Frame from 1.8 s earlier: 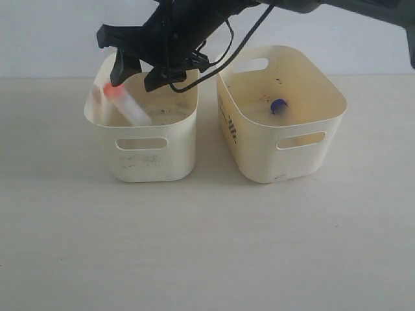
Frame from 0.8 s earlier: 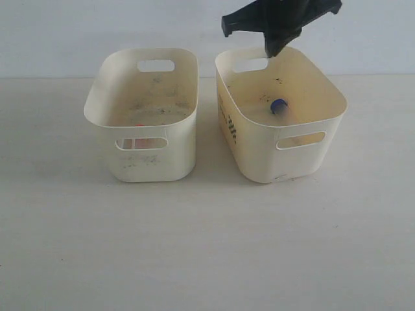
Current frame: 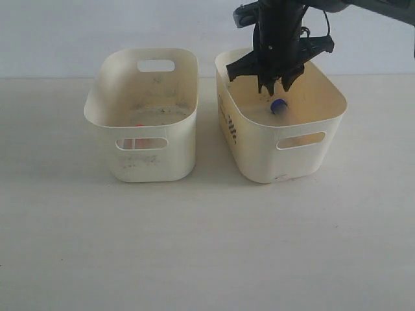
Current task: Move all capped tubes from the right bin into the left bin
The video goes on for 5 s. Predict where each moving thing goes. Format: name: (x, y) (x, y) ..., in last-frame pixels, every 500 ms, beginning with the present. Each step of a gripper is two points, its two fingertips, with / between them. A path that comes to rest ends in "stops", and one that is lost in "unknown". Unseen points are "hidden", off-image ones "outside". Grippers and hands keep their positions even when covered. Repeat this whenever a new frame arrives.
cream bin with checkered print: (279, 114) (280, 114) (281, 114) (281, 114) (280, 114) (278, 114) (283, 114) (288, 113) stops
robot's right gripper: (269, 92)/(283, 88) (260, 114)/(288, 104) (261, 122)/(296, 109) (260, 132)/(294, 119) (254, 131)/(288, 119) (249, 120)/(284, 108) (264, 114)/(291, 101) (277, 125)/(299, 114) (272, 126)/(303, 109) (276, 122)/(301, 106) (278, 125)/(303, 109)

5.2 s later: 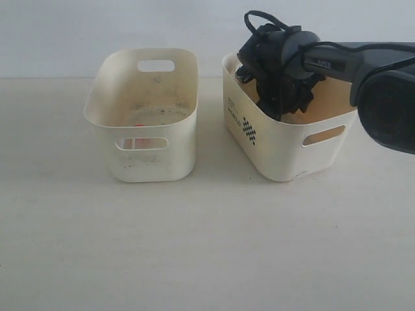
blue-capped tube: hidden hidden hidden hidden (138, 105) (141, 133) hidden hidden hidden hidden hidden
robot's right gripper: (280, 125)/(303, 110) (289, 124)/(302, 115) (285, 90)/(302, 84) (166, 28)/(187, 31) (120, 87)/(147, 88) (138, 101)/(149, 101) (105, 51)/(107, 51) (129, 127)/(130, 127) (201, 212)/(203, 211) stops

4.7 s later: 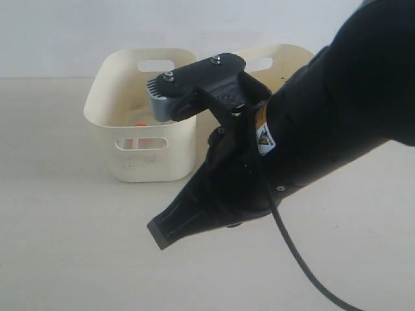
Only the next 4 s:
robot's right gripper: (200, 211)/(202, 210) (202, 191)/(204, 190) outside outside outside outside outside stops

